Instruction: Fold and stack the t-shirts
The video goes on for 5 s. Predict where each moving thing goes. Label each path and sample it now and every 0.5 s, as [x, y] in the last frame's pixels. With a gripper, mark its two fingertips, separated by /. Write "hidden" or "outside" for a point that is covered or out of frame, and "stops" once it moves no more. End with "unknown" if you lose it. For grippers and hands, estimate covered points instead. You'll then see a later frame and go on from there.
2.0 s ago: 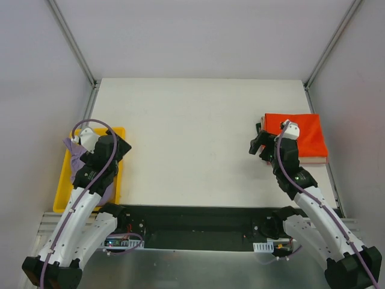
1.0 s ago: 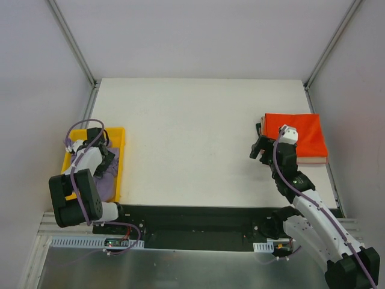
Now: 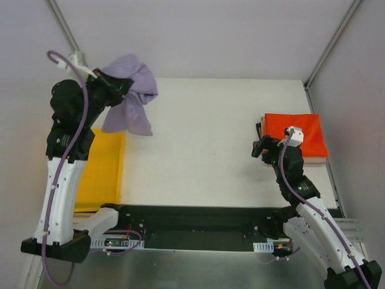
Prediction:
purple t-shirt: [129, 95] [201, 126] [203, 150] [203, 150] [203, 149] [198, 138] [198, 131] [203, 145] [210, 150] stops
robot's left gripper: [131, 79]/[131, 79] [193, 102]/[196, 103] [153, 143]/[173, 142] [162, 174]/[178, 169] [176, 160]/[176, 160] [149, 124]/[149, 124] [134, 111]/[134, 111] [164, 115]/[178, 113] [159, 130]/[178, 127] [146, 165]/[164, 159] [147, 177]/[165, 169]
robot's right gripper: [255, 142]/[275, 147] [256, 144]/[276, 148] [244, 150]/[264, 151] [213, 155]/[229, 147] [217, 146]/[219, 144] [244, 117]/[244, 117] [272, 115]/[272, 115] [262, 117]/[264, 117] [250, 128]/[271, 129] [219, 182]/[237, 174] [221, 205]/[237, 198]

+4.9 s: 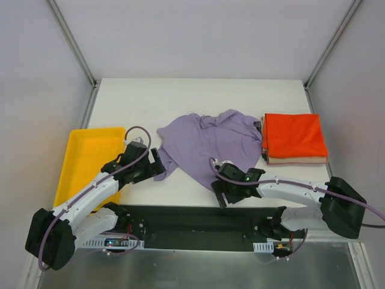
purple t-shirt: [211, 151] [211, 151] [211, 142] [213, 143] [215, 143] [216, 143] [216, 143] [219, 141] [212, 134] [208, 145] [204, 157]
robot's left gripper: [147, 176]/[165, 169] [146, 179]/[163, 172] [148, 178]/[160, 173] [159, 172]/[165, 169] [158, 181]/[166, 178] [159, 188]/[167, 185] [163, 186]/[164, 186] [146, 161]/[146, 161] [106, 91]/[106, 91] [95, 103]/[95, 103] [123, 129]/[123, 129]
robot's right gripper: [221, 205]/[237, 197] [230, 196]/[231, 196] [249, 170]/[249, 170] [270, 160]/[270, 160] [277, 157]/[277, 157] [275, 157]/[275, 157] [275, 157]/[275, 157] [286, 149]/[286, 149] [309, 114]/[309, 114] [299, 126]/[299, 126] [280, 121]/[287, 122]

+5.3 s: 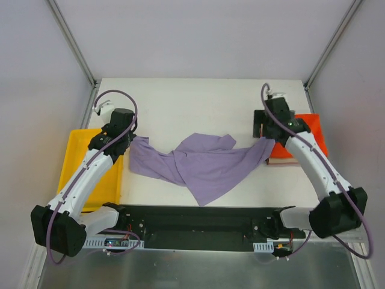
purple t-shirt: [202, 164] [202, 164] [202, 164] [200, 162] [197, 153] [202, 126] [186, 122] [173, 140] [185, 150] [193, 154] [192, 152]
robot's left gripper: [125, 134]/[125, 134] [125, 136]/[125, 136] [125, 138]/[125, 138] [123, 138]/[123, 138] [114, 129]/[114, 129] [98, 90]/[98, 90] [41, 52]/[41, 52] outside [125, 36]/[125, 36] [153, 89]/[153, 89] [147, 86]/[147, 86]
robot's right gripper: [259, 132]/[281, 133] [196, 198]/[208, 187] [194, 204]/[201, 198] [206, 195]/[206, 195] [263, 128]/[263, 128] [296, 93]/[296, 93] [328, 94]/[328, 94] [337, 109]/[337, 109] [278, 90]/[278, 90] [256, 106]/[256, 106] [256, 109]/[256, 109]

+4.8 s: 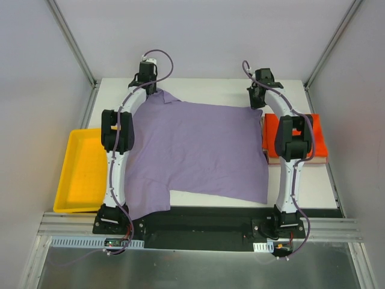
purple t-shirt: [192, 153] [192, 152] [192, 161] [192, 162] [192, 163] [192, 163] [189, 159] [186, 144] [185, 143] stops
robot's left gripper: [150, 88]/[150, 88] [142, 86]/[142, 86] [137, 117]/[137, 117] [134, 140]/[134, 140] [123, 140]/[142, 129] [143, 128]/[160, 120] [136, 125]/[151, 116] [132, 114]/[145, 103] [133, 113]/[147, 103] stops
robot's right gripper: [255, 108]/[255, 108] [260, 109]/[260, 109] [264, 125]/[264, 125] [265, 134]/[266, 134] [254, 139]/[272, 133] [232, 128]/[250, 127] [225, 126]/[242, 128] [221, 109]/[236, 110] [235, 106]/[251, 108] [242, 111]/[254, 114] [242, 117]/[254, 120]

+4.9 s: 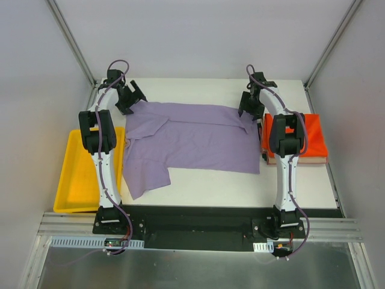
robot's left gripper: [134, 111]/[147, 100] [135, 111]/[147, 100] [135, 111]/[147, 99] [135, 110]/[147, 99] [135, 110]/[146, 99] [134, 110]/[146, 98] [135, 110]/[146, 98] [133, 103]/[146, 91] [147, 148]/[165, 141] [136, 188]/[152, 178] [130, 191]/[138, 184]
robot's right gripper: [242, 116]/[254, 119] [243, 118]/[254, 121] [246, 115]/[249, 116] [252, 108]/[252, 108] [254, 108]/[265, 109] [228, 115]/[245, 117] [229, 117]/[245, 121] [232, 110]/[249, 112] [231, 153]/[251, 153] [235, 161]/[253, 163] [235, 161]/[253, 163]

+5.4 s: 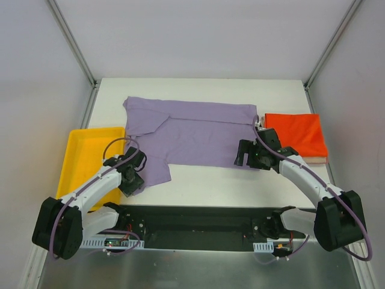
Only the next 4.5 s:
purple t-shirt: [185, 138] [186, 137] [187, 137] [187, 136] [188, 135] [189, 134] [190, 129] [191, 123] stops
robot's left gripper: [132, 193]/[138, 188] [140, 185]/[140, 185] [144, 167]/[144, 167] [143, 159]/[143, 159] [143, 155]/[143, 155] [145, 143]/[145, 143] [142, 113]/[142, 113] [139, 99]/[139, 99] [142, 91]/[142, 91] [136, 96]/[153, 90]
robot's right gripper: [235, 163]/[254, 166] [241, 164]/[260, 167] [251, 166]/[267, 173] [252, 167]/[260, 171] [254, 166]/[257, 167] [256, 165]/[256, 165] [256, 144]/[256, 144] [258, 128]/[258, 128] [258, 125]/[258, 125] [250, 117]/[267, 121]

